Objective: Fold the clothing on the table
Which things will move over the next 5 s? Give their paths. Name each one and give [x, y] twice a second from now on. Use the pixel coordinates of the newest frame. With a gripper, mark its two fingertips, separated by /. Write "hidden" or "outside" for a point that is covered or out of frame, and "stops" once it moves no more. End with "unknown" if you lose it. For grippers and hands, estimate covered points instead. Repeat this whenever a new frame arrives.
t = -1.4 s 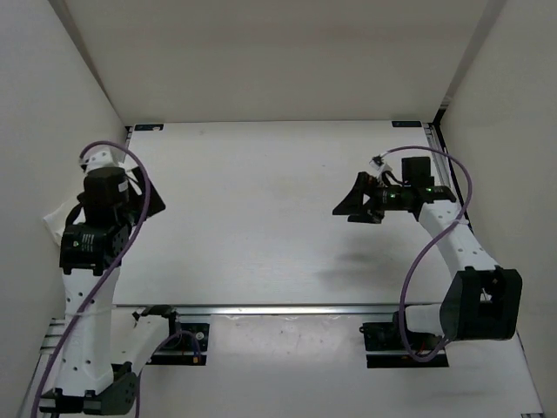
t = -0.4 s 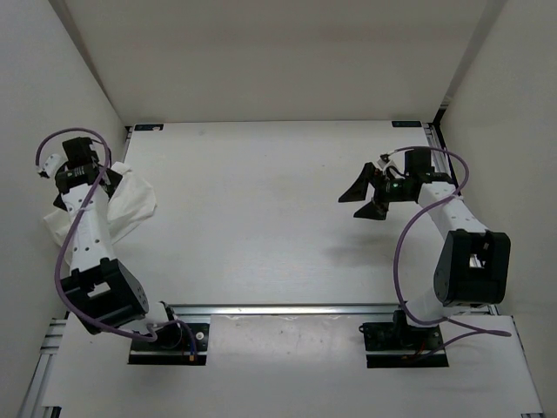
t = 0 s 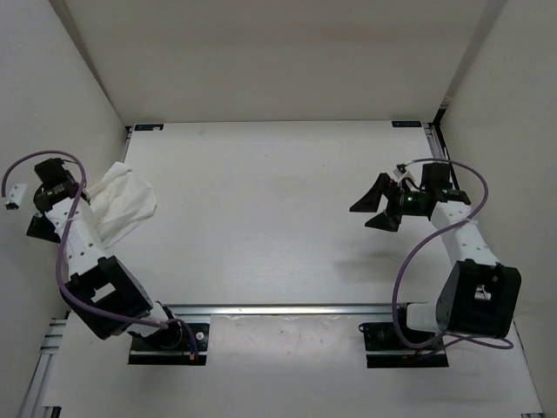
white pleated skirt: [103, 212] [103, 212] [103, 212] [103, 212] [103, 212] [103, 212] [114, 199] [201, 210] [298, 237] [318, 242] [319, 242]
robot's left gripper: [66, 242]/[75, 215] [69, 248]/[79, 223] [63, 235]/[76, 212] [59, 236]/[72, 214] [62, 240]/[75, 218] [68, 230]/[69, 229] [114, 188]/[114, 188] [251, 210]/[251, 210] [256, 218]/[278, 204] [239, 246]/[261, 238] [260, 293]/[283, 287]
robot's right gripper: [350, 209]/[364, 223] [355, 225]/[367, 240] [358, 233]/[369, 249] [360, 238]/[370, 254] [362, 237]/[370, 254] [363, 237]/[371, 254] [364, 236]/[371, 253] [367, 231]/[380, 246] [360, 238]/[377, 250] [358, 224]/[374, 231] [370, 244]/[392, 253]

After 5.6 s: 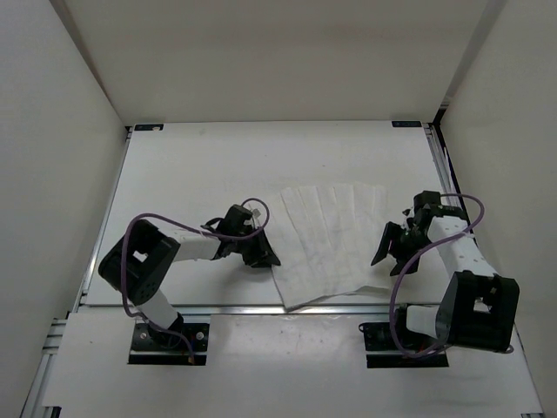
white pleated skirt: [324, 241] [312, 229] [312, 229] [312, 229] [312, 229] [312, 229] [310, 229] [305, 226] [299, 217] [293, 200] [284, 188]
robot's left gripper: [276, 265]/[279, 263] [252, 234]/[270, 221] [237, 238]/[258, 230] [228, 263]/[251, 258] [236, 261]/[258, 256] [250, 264]/[266, 260] [256, 270]/[256, 270] [254, 256]/[254, 256] [252, 232]/[252, 232] [255, 198]/[255, 198] [217, 179]/[219, 156]
robot's right gripper: [372, 264]/[390, 273] [356, 259]/[375, 272] [349, 264]/[361, 281] [350, 271]/[362, 288] [347, 279]/[357, 293] [346, 282]/[352, 292] [350, 285]/[350, 285] [358, 267]/[358, 267] [362, 229]/[362, 229] [355, 179]/[355, 179] [345, 129]/[348, 148]

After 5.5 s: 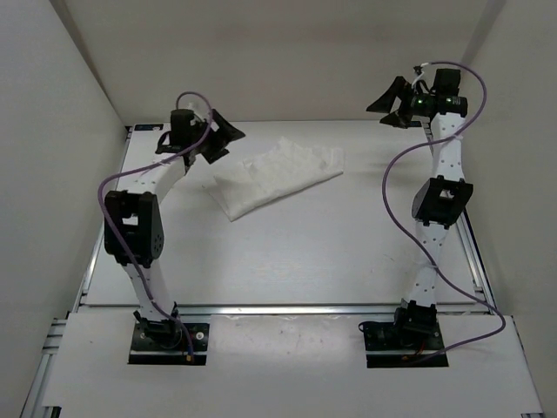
white pleated skirt: [275, 177] [275, 177] [275, 177] [275, 177] [275, 177] [272, 176] [279, 180] [286, 199] [277, 207] [280, 210] [294, 215]
robot's left gripper: [230, 152]/[244, 136] [233, 182]/[257, 176] [252, 165]/[274, 158] [240, 177]/[262, 169] [271, 158]/[293, 150] [269, 182]/[291, 174] [271, 184]/[292, 176] [269, 207]/[289, 198] [267, 212]/[288, 204] [272, 216]/[293, 209] [289, 213]/[289, 213]
robot's right gripper: [368, 111]/[380, 122] [370, 132]/[394, 140] [372, 117]/[385, 137] [364, 167]/[366, 187] [321, 181]/[330, 199] [319, 153]/[324, 168] [324, 176]/[324, 176] [337, 209]/[344, 227] [318, 206]/[326, 226] [330, 218]/[330, 218] [344, 213]/[344, 213]

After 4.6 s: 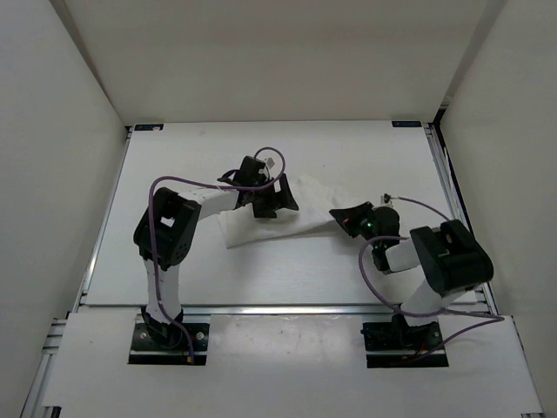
white pleated skirt: [282, 211] [297, 217] [299, 217] [300, 218] [301, 219] [302, 222] [295, 234] [287, 235] [288, 236] [295, 236] [299, 243]
robot's left gripper: [276, 215]/[297, 209] [286, 209]/[286, 209] [294, 228]/[294, 228] [284, 238]/[284, 238] [284, 239]/[284, 239] [287, 243]/[287, 243] [289, 258]/[289, 258] [291, 258]/[291, 258] [292, 260]/[292, 260] [292, 231]/[292, 231] [303, 236]/[303, 236]
robot's right gripper: [333, 210]/[333, 210] [345, 218]/[345, 218] [343, 222]/[343, 222] [341, 226]/[348, 238] [341, 217]/[346, 235] [341, 211]/[342, 230] [338, 213]/[340, 222] [322, 210]/[326, 219] [322, 215]/[322, 215] [337, 205]/[337, 205] [336, 222]/[336, 222]

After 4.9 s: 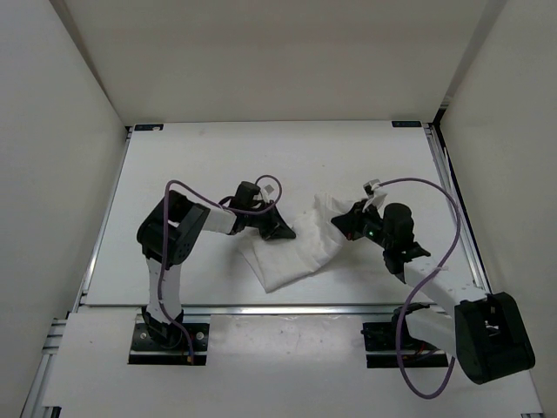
white pleated skirt: [298, 242] [302, 244] [309, 241] [316, 238] [320, 239] [319, 239] [307, 243] [303, 245] stops
robot's left gripper: [295, 236]/[295, 236] [315, 233]/[315, 233] [341, 230]/[341, 230] [316, 219]/[316, 219] [289, 246]/[289, 246] [272, 258]/[272, 258] [285, 251]/[285, 251] [282, 250]/[282, 250] [269, 246]/[269, 246] [246, 233]/[246, 233] [299, 229]/[299, 229]
robot's right gripper: [334, 218]/[334, 218] [342, 224]/[342, 224] [335, 228]/[335, 228] [341, 226]/[341, 226] [344, 227]/[344, 227] [334, 232]/[334, 232] [302, 250]/[302, 250] [296, 260]/[309, 234] [296, 260]/[306, 238] [322, 225]/[322, 225] [315, 243]/[315, 243]

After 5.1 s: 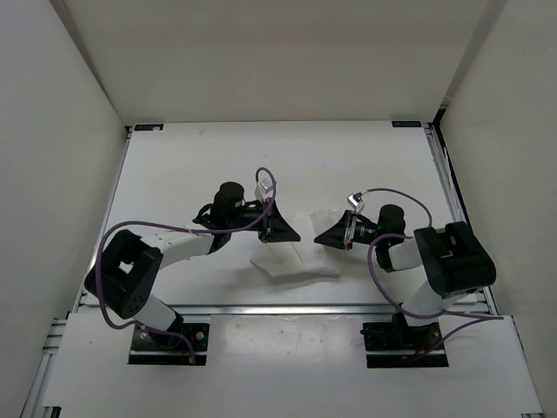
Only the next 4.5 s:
robot's left gripper: [300, 238]/[300, 238] [305, 257]/[305, 257] [312, 262]/[312, 262] [312, 262]/[312, 262] [302, 280]/[302, 280] [293, 231]/[293, 231] [282, 268]/[282, 268] [282, 250]/[282, 250] [244, 200]/[259, 192] [193, 230]/[219, 222]
robot's right gripper: [314, 238]/[314, 238] [307, 229]/[307, 229] [305, 228]/[305, 228] [328, 203]/[328, 203] [322, 217]/[322, 217] [316, 230]/[316, 230] [300, 253]/[300, 253] [307, 239]/[307, 239] [336, 205]/[354, 210] [347, 222]/[369, 229]

